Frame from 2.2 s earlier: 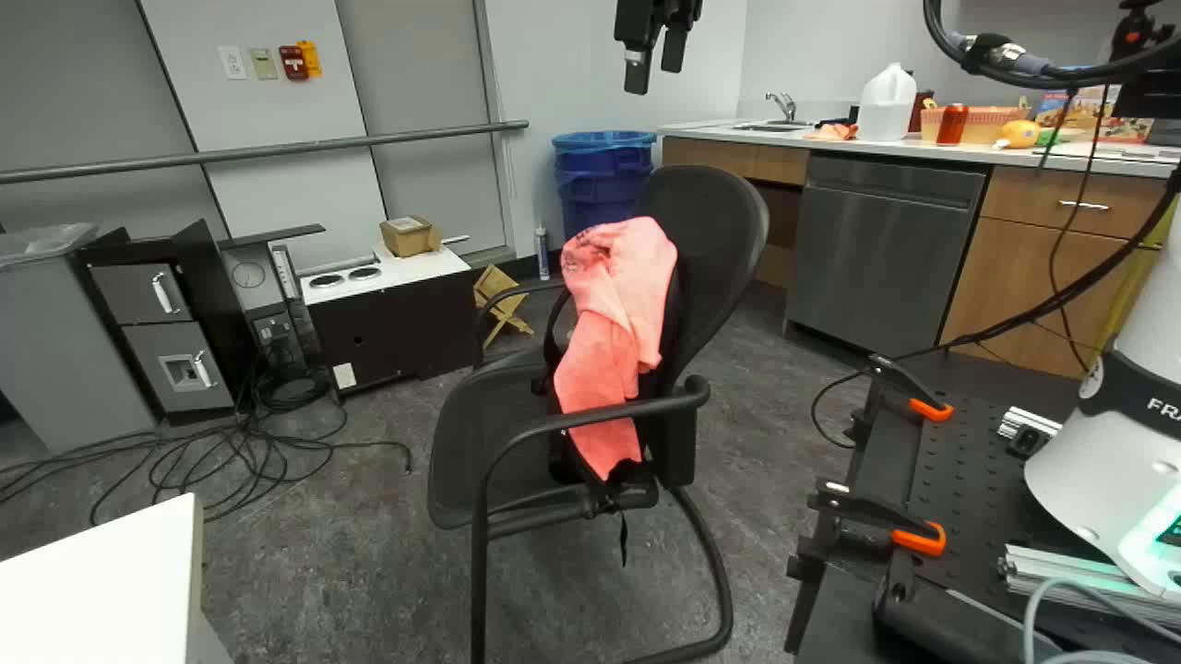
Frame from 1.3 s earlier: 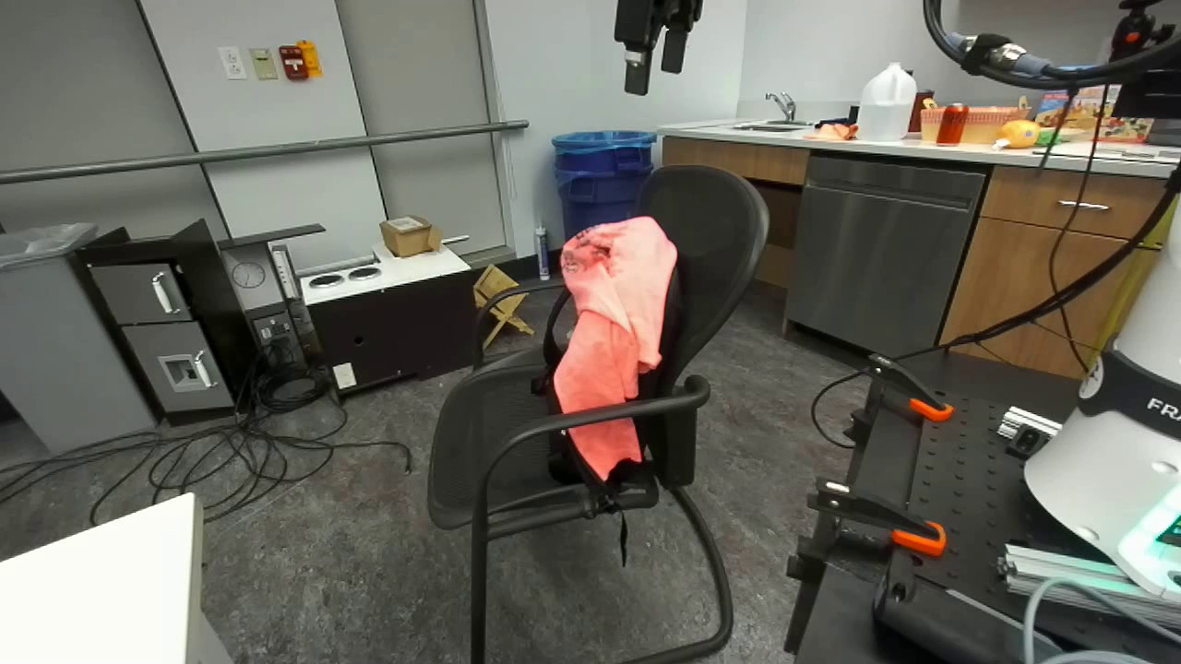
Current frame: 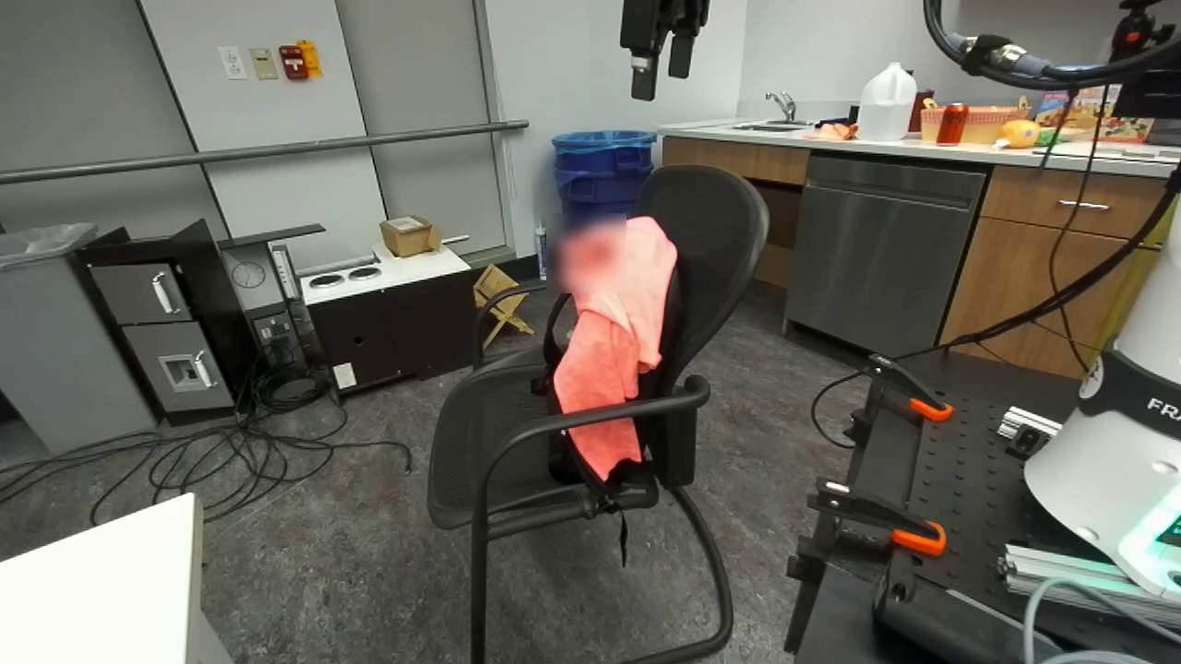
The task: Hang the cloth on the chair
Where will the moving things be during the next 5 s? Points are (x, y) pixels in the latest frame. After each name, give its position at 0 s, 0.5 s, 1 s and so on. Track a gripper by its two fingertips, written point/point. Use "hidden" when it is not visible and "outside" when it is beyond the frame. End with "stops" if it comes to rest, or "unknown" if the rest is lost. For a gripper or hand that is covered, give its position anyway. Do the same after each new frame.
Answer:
pink cloth: (613, 332) (613, 332) (613, 332) (613, 332) (613, 332) (613, 332) (613, 332) (613, 332) (614, 335) (613, 324) (609, 283)
gripper: (676, 75)/(643, 96) (671, 89)/(638, 111) (678, 92)/(645, 114) (671, 156)/(640, 182) (645, 208)/(615, 238) (642, 209)/(612, 239) (644, 219)/(615, 251) (613, 252)/(583, 283) (605, 278)/(576, 311) (598, 289)/(585, 304) (596, 258)/(594, 260)

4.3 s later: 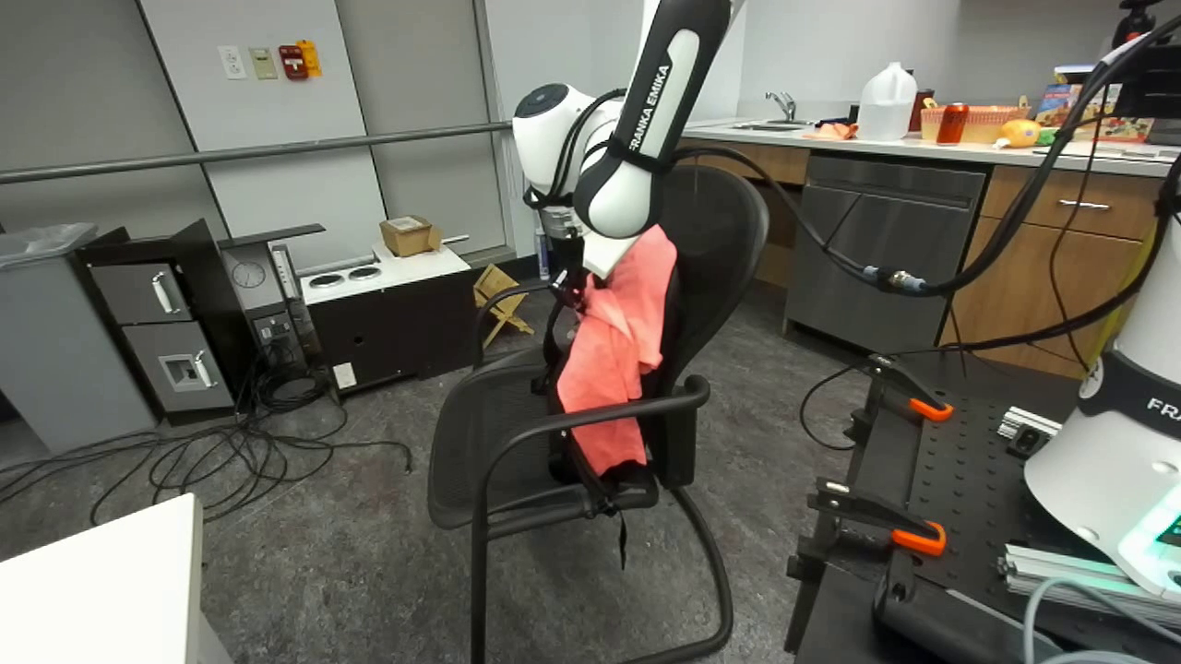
pink cloth: (614, 338) (610, 297) (606, 256) (604, 213) (613, 174) (633, 155) (663, 148) (694, 140) (713, 165) (699, 259) (705, 258)
gripper: (600, 289)/(582, 311) (595, 275)/(593, 277) (593, 204)/(591, 206) (599, 125)/(596, 127) (618, 71)/(615, 73) (631, 22)/(628, 24) outside (733, 22)/(729, 25) (788, 45)/(771, 61) (807, 35)/(768, 75) (802, 26)/(759, 70)

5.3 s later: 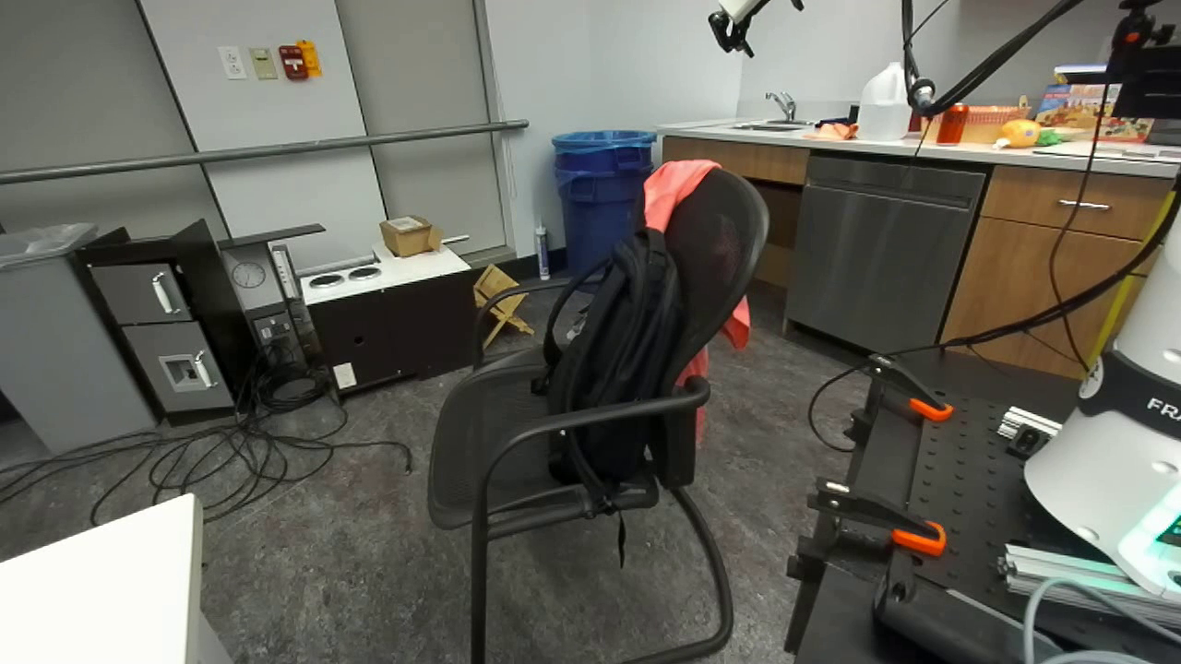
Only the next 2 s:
gripper: (797, 5)/(752, 49) outside outside outside/(689, 10) outside/(689, 11)

